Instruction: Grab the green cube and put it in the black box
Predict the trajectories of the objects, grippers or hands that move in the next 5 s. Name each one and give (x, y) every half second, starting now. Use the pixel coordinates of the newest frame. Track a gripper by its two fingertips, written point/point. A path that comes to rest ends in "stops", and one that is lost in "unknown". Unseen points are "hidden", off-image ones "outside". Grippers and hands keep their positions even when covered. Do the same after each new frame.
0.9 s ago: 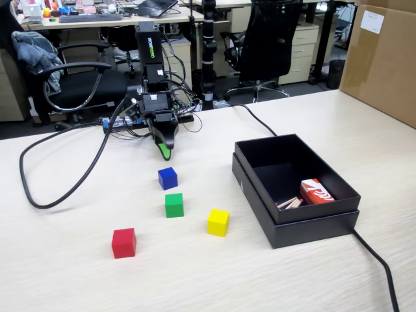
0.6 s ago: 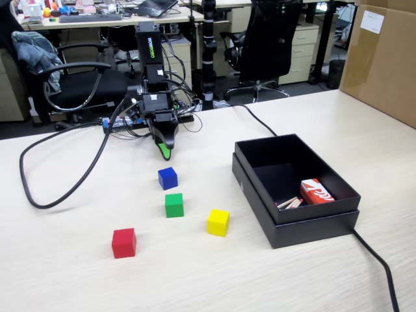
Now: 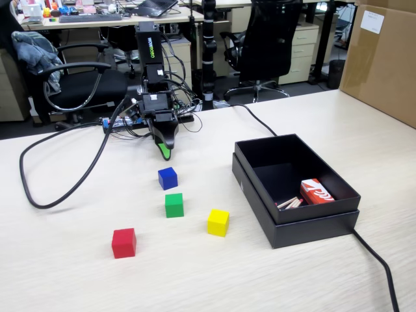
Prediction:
green cube: (174, 205) (174, 205) (174, 205) (174, 205) (174, 205) (174, 205) (174, 205) (174, 205) (175, 198) (207, 154) (256, 110)
black robot gripper: (167, 160)/(170, 149) (167, 160)/(170, 149) (167, 160)/(170, 149) (166, 148)/(169, 141) (165, 137)/(167, 134) (159, 160)/(159, 165) (161, 189)/(160, 206) (166, 200)/(166, 220) (170, 198)/(170, 213) (202, 161)/(208, 165) (248, 118)/(267, 114)

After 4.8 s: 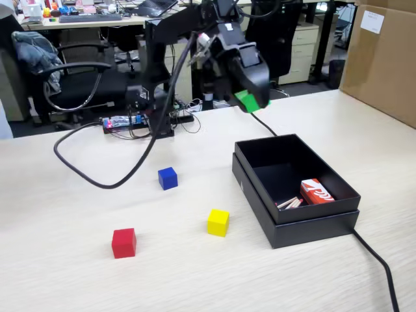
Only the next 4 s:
green cube: (254, 100) (259, 125) (265, 150) (270, 175) stops
black robot gripper: (246, 112)/(263, 107) (250, 127)/(272, 125) (255, 143)/(281, 142) (259, 159)/(289, 160) (226, 157)/(248, 158) (194, 156)/(207, 155) (161, 155)/(166, 153) (164, 159)/(172, 150) (164, 159)/(174, 150)

